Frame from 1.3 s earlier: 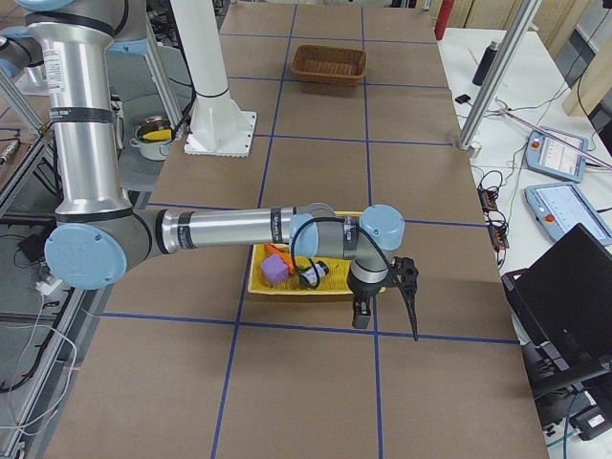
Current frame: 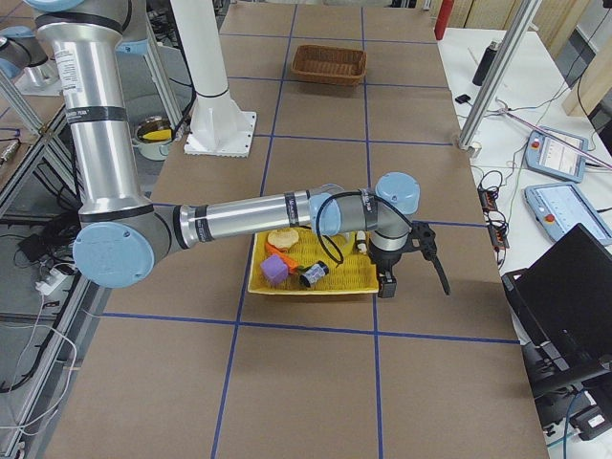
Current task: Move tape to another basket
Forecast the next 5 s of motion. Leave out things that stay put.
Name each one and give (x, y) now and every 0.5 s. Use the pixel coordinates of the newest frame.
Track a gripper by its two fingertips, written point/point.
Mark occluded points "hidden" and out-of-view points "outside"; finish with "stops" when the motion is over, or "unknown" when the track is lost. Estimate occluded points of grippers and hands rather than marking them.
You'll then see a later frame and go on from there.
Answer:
yellow tape roll: (337, 245) (337, 245) (337, 245) (337, 245) (338, 243) (339, 241) (350, 223) (363, 201) (371, 171) (375, 135) (375, 105)
robot's left gripper: outside/(350, 1) outside/(350, 1) outside/(350, 1) outside/(350, 1) outside/(350, 1) outside/(350, 2) outside/(350, 2) outside outside outside (374, 10)/(370, 16)
robot's right gripper: (375, 263)/(383, 293) (370, 245)/(384, 270) (348, 231)/(363, 254) (337, 236)/(350, 259) (334, 241)/(346, 262) (339, 247)/(342, 252) (347, 238)/(351, 243) (368, 212)/(372, 217) (386, 169)/(389, 174) (385, 135)/(388, 140) (379, 112)/(381, 117)

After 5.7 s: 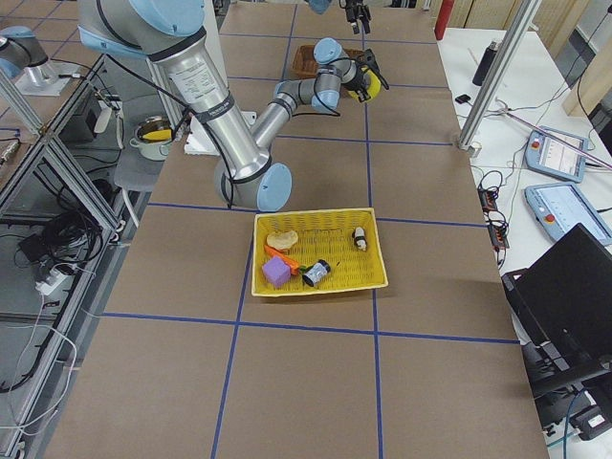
yellow tape roll: (364, 85) (360, 80) (355, 75) (353, 71) (352, 71) (351, 70) (351, 70) (349, 64) (347, 57) (345, 50) (339, 50)
robot's left gripper: (367, 35)/(357, 36) (359, 49)/(348, 47) (358, 56)/(347, 53) (359, 59)/(348, 57) (357, 63)/(346, 60) (354, 65)/(347, 63) (354, 65)/(348, 63) (353, 63)/(349, 61) (351, 56)/(351, 52) (344, 47)/(344, 43) (336, 44)/(336, 39)
robot's right gripper: (367, 94)/(368, 98) (361, 85)/(362, 89) (357, 80)/(359, 84) (353, 76)/(355, 81) (352, 76)/(354, 80) (350, 71)/(354, 81) (341, 68)/(349, 88) (364, 92)/(370, 112) (389, 132)/(399, 151) (392, 184)/(405, 204) (385, 231)/(401, 255)

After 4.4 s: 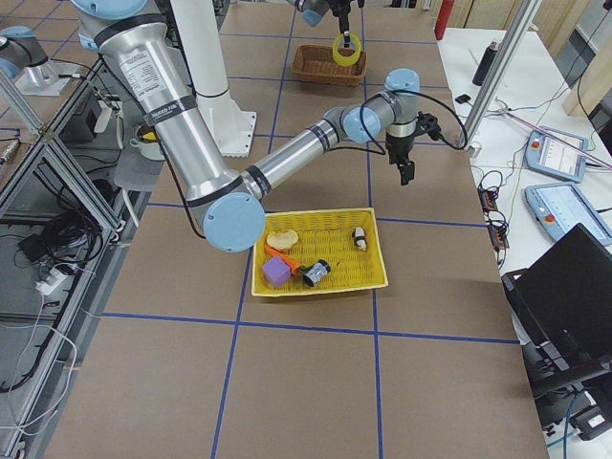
yellow tape roll: (346, 50) (340, 50) (334, 50) (333, 51) (334, 54) stops
robot's left gripper: (345, 48)/(345, 44) (337, 43)/(337, 39) (333, 48)/(333, 44) (333, 52)/(333, 48) (333, 53)/(333, 49) (335, 48)/(335, 43) (344, 29)/(343, 23) (359, 10)/(354, 9) outside/(364, 2) outside outside
robot's right gripper: (393, 176)/(405, 196) (387, 225)/(403, 249) (372, 251)/(388, 279) (370, 255)/(386, 283) (370, 255)/(387, 283) (371, 254)/(387, 282) (371, 254)/(387, 282) (370, 255)/(386, 283) (366, 261)/(381, 290) (362, 269)/(376, 299) (356, 276)/(368, 307)

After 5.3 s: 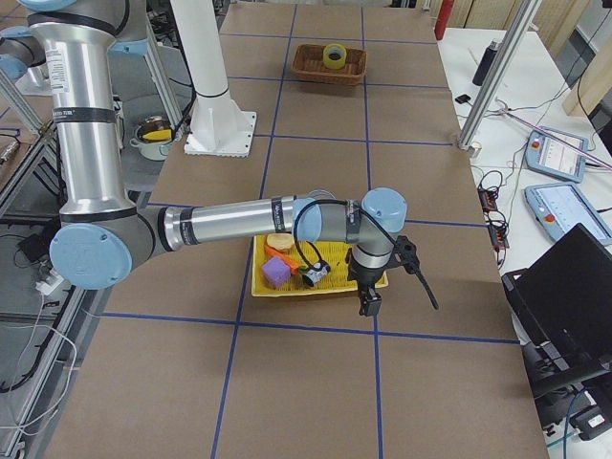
robot's right gripper: (350, 282)/(362, 313) (346, 287)/(356, 319) (347, 286)/(358, 318) (346, 287)/(357, 319) (345, 288)/(355, 321) (344, 289)/(354, 321) (342, 291)/(351, 323) (342, 287)/(351, 319) (340, 287)/(349, 320) (337, 291)/(345, 324) (328, 301)/(334, 335)

